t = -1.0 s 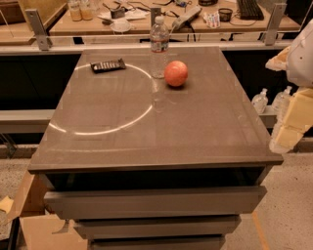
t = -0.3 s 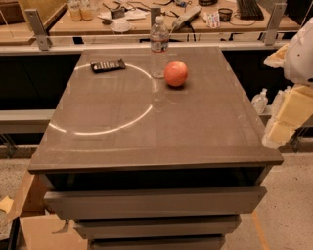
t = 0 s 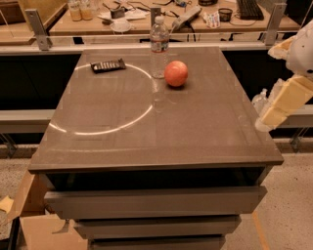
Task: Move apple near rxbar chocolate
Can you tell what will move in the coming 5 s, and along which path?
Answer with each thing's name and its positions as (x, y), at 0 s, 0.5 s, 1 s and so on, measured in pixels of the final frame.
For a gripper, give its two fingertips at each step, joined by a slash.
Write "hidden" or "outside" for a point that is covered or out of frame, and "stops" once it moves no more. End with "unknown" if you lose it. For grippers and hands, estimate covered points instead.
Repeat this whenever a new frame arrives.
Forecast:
red apple: (176, 74) (176, 74) (176, 74) (176, 74) (176, 74) (176, 74) (176, 74) (176, 74) (176, 74) (176, 72) (176, 65)
robot gripper: (260, 126)/(269, 52) (247, 103)/(267, 41) (238, 94)/(264, 38) (230, 92)/(258, 41) (217, 90)/(249, 44) (200, 88)/(232, 49) (185, 88)/(216, 53) (176, 89)/(205, 58) (170, 86)/(195, 60) (170, 81)/(185, 62) (170, 75)/(182, 58)

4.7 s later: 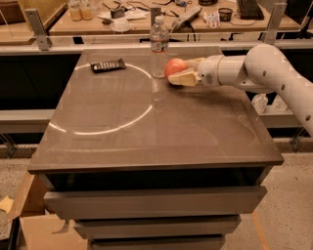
red apple: (176, 71) (176, 63) (168, 62) (157, 65) (146, 66) (137, 66) (128, 63) (122, 63) (119, 65) (117, 67) (117, 68)
robot gripper: (170, 79)/(182, 63) (170, 72)/(182, 55) (161, 72)/(174, 54) (148, 74)/(163, 56) (137, 75)/(152, 58) (128, 74)/(143, 58) (119, 71)/(134, 55) (114, 71)/(128, 56) (110, 72)/(125, 57) (104, 79)/(132, 56) (103, 85)/(145, 53)

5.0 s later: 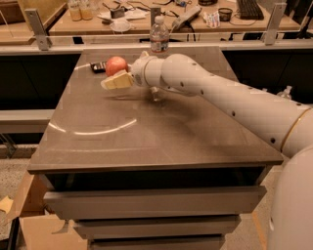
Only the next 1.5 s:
clear plastic water bottle: (159, 48) (165, 48) (171, 47) (176, 46)
robot gripper: (103, 85)/(145, 53) (112, 84)/(155, 52) (126, 84)/(168, 52) (137, 83)/(178, 52)

